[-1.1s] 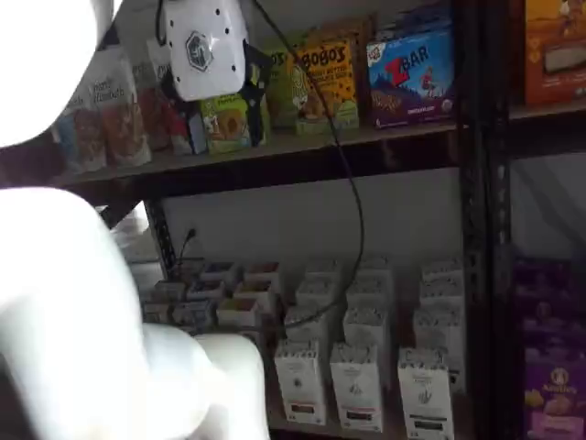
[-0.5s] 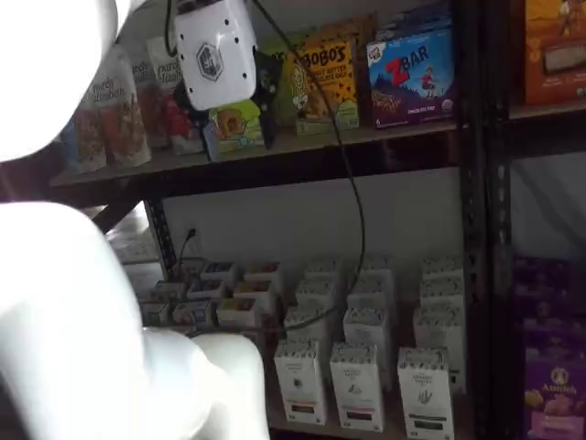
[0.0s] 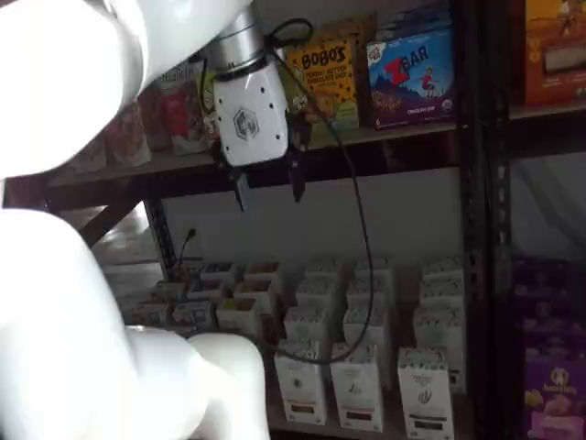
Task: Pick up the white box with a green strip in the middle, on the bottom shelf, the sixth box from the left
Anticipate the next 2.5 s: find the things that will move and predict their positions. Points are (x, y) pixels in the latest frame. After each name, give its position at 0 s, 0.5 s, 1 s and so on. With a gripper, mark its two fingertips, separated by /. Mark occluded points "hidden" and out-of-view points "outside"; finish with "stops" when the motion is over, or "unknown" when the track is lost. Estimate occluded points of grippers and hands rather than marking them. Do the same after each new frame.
gripper: (248, 197)/(298, 189) (269, 259)/(316, 256) (286, 309)/(331, 306) (301, 336)/(343, 335) (317, 349)/(358, 348) (329, 355)/(368, 355)

